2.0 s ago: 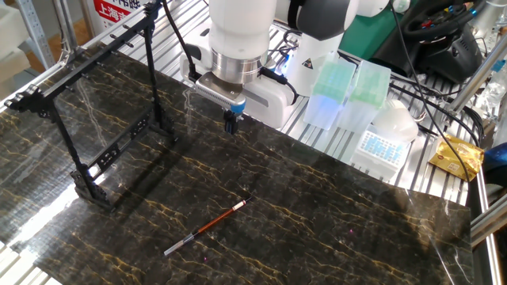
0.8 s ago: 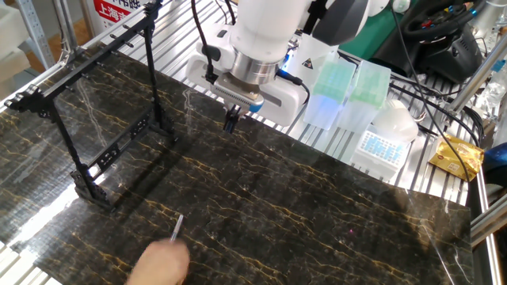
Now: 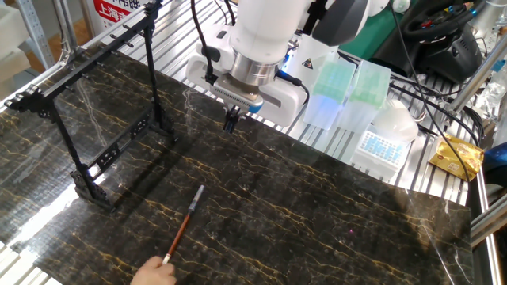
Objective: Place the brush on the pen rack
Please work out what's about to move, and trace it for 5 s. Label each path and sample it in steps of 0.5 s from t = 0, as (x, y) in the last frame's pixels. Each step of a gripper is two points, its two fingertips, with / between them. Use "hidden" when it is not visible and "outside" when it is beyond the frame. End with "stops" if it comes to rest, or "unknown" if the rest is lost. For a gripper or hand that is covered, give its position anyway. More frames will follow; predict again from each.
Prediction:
gripper: (229, 130)/(229, 130) (228, 130)/(228, 130) (228, 130)/(228, 130) (228, 133)/(228, 133) (228, 136)/(228, 136) (228, 136)/(228, 136) (230, 136)/(230, 136) (231, 137)/(231, 137) (229, 138)/(229, 138) (228, 139)/(228, 139) (228, 144)/(228, 144)

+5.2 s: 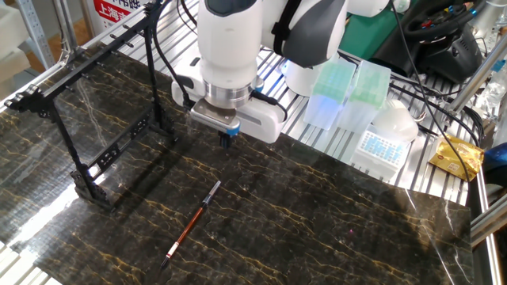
gripper: (227, 145)/(227, 145) (225, 148)/(225, 148) (223, 152)/(223, 152) (220, 152)/(220, 152) (218, 153)/(218, 153) (218, 152)/(218, 152) (219, 151)/(219, 151) (220, 149)/(220, 149) (220, 153)/(220, 153) (216, 158)/(216, 158) (208, 173)/(208, 173)

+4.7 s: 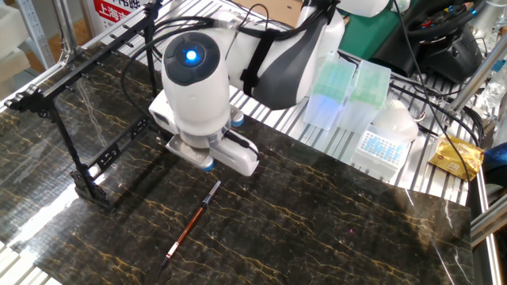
gripper: (212, 163)/(212, 163) (204, 179)/(204, 179) (201, 184)/(201, 184) (201, 183)/(201, 183) (201, 187)/(201, 187) (200, 196)/(200, 196) (199, 206)/(199, 206) (198, 211)/(198, 211) stops

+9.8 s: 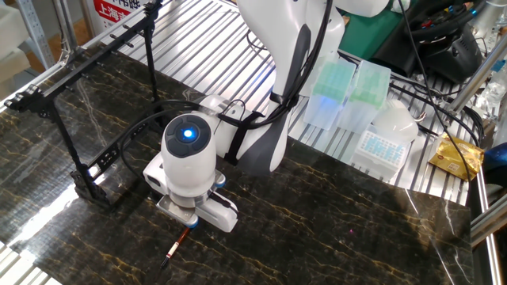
gripper: (195, 220)/(195, 220) (187, 216)/(202, 225) (179, 214)/(209, 231) (179, 215)/(209, 231) (179, 215)/(209, 232) (178, 216)/(209, 232) (178, 216)/(209, 232) (178, 216)/(209, 232) (178, 216)/(209, 232) (178, 216)/(209, 232) (191, 224)/(191, 224)

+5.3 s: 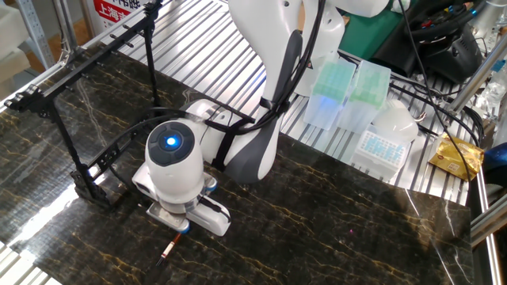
brown calligraphy brush: (188, 222) (189, 213) (190, 202) (193, 191) (195, 181) (195, 174) (196, 168) (198, 167) (199, 164) (199, 158) (197, 142)
gripper: (189, 223)/(190, 223) (189, 217)/(189, 218) (190, 200)/(190, 201) (192, 196)/(192, 196) (195, 182)/(195, 182) (194, 176)/(194, 177) (196, 169)/(196, 170) (198, 169)/(198, 169) (198, 168)/(198, 169) (197, 158)/(197, 158) (197, 137)/(197, 137)

